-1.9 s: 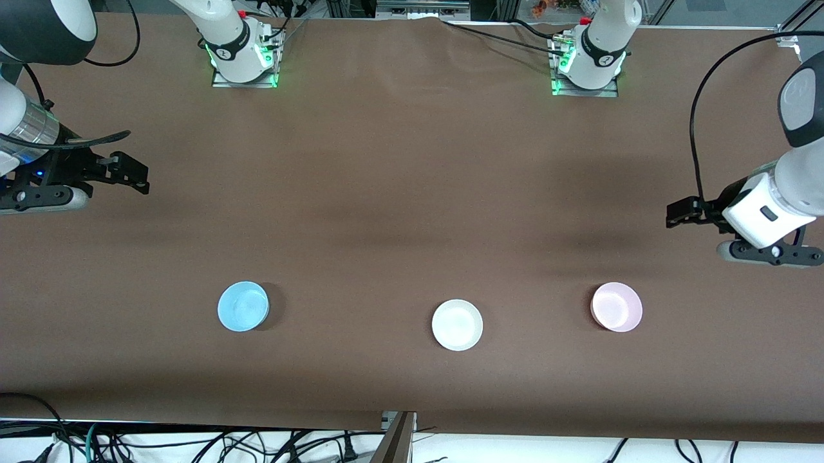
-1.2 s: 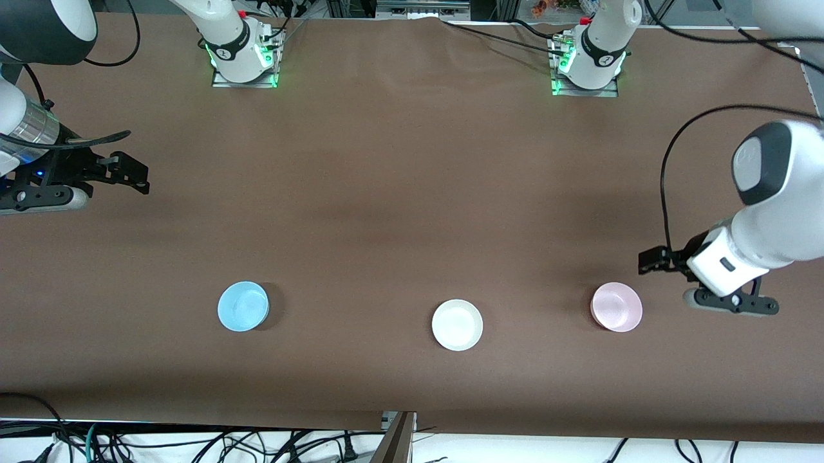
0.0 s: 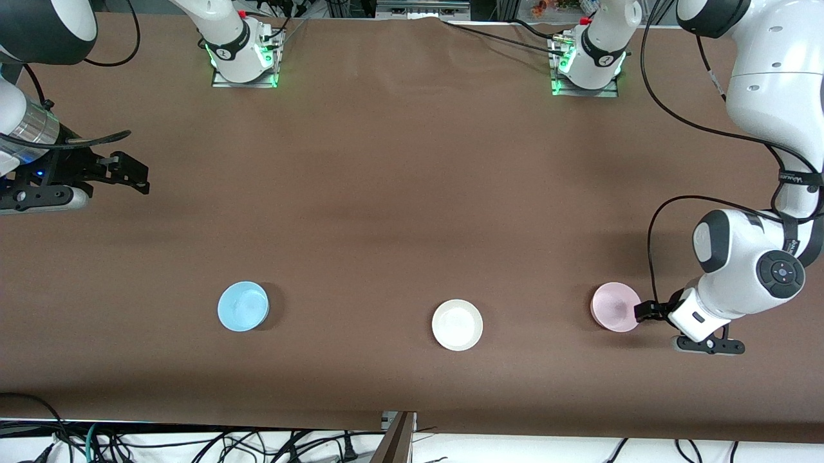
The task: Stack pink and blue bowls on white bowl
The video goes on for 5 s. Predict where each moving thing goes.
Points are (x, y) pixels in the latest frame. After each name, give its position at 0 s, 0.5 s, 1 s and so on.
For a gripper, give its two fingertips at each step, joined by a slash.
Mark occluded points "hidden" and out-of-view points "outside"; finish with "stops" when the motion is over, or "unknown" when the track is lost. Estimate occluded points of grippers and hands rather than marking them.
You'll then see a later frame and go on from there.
pink bowl: (617, 307) (617, 307) (617, 307) (617, 307) (617, 307) (617, 309) (602, 313) (560, 315) (509, 312) (463, 312) (461, 323)
robot's left gripper: (638, 319)/(675, 322) (631, 326)/(666, 328) (624, 320)/(655, 321) (627, 321)/(652, 322) (634, 316)/(647, 317) (630, 311)/(639, 311) (632, 314)/(633, 314) (562, 312)/(563, 312) (493, 293)/(494, 292) (481, 303)/(482, 303) (479, 313)/(480, 312)
robot's right gripper: (94, 193)/(145, 190) (94, 193)/(145, 190) (94, 193)/(145, 190) (94, 193)/(145, 190) (94, 193)/(145, 190) (94, 193)/(145, 190) (94, 193)/(145, 190) (93, 193)/(144, 190) (89, 202)/(139, 200) (108, 224)/(155, 222) (138, 246)/(180, 245)

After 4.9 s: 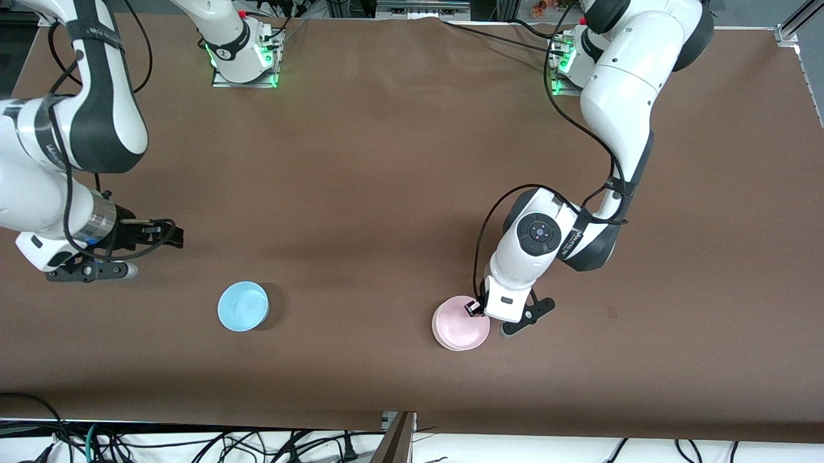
blue bowl: (243, 306) (243, 306) (243, 306) (243, 306) (245, 303) (261, 302) (293, 305) (324, 309) (359, 311) (398, 312) (437, 313)
robot's left gripper: (479, 312)/(480, 311) (477, 317)/(478, 316) (476, 319)/(477, 318) (473, 317)/(474, 317) (468, 323)/(481, 315) (474, 323)/(477, 320) (476, 322)/(476, 322) (518, 319)/(519, 318) (639, 287)/(640, 287) (701, 269)/(701, 269) (695, 264)/(696, 264)
robot's right gripper: (135, 244)/(178, 242) (156, 259)/(196, 257) (197, 293)/(232, 291) (208, 299)/(241, 297) (219, 299)/(238, 299) (226, 298)/(227, 298) (246, 297)/(247, 297) (290, 296)/(291, 296) (366, 305)/(367, 306) (427, 307)/(427, 307) (437, 305)/(438, 305)

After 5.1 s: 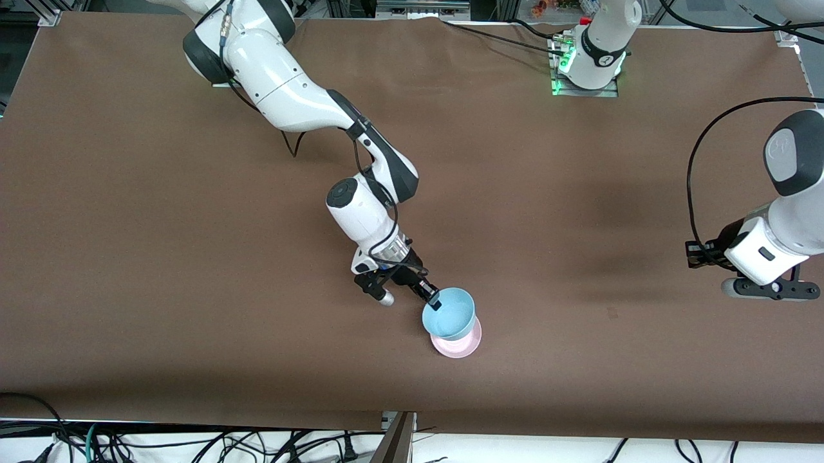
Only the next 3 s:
blue bowl: (448, 314) (444, 320) (445, 322) (447, 323) (456, 332) stops
robot's left gripper: (689, 263)/(690, 263) (683, 263)/(691, 263) (680, 262)/(692, 263) (679, 261)/(691, 262) (678, 261)/(691, 262) (676, 261)/(694, 263) (666, 261)/(711, 265)
robot's right gripper: (436, 307)/(437, 307) (432, 314)/(433, 315) (433, 315)/(433, 316) (432, 315)/(434, 316) (431, 315)/(438, 319) (397, 309)/(424, 327) (268, 272)/(307, 282)

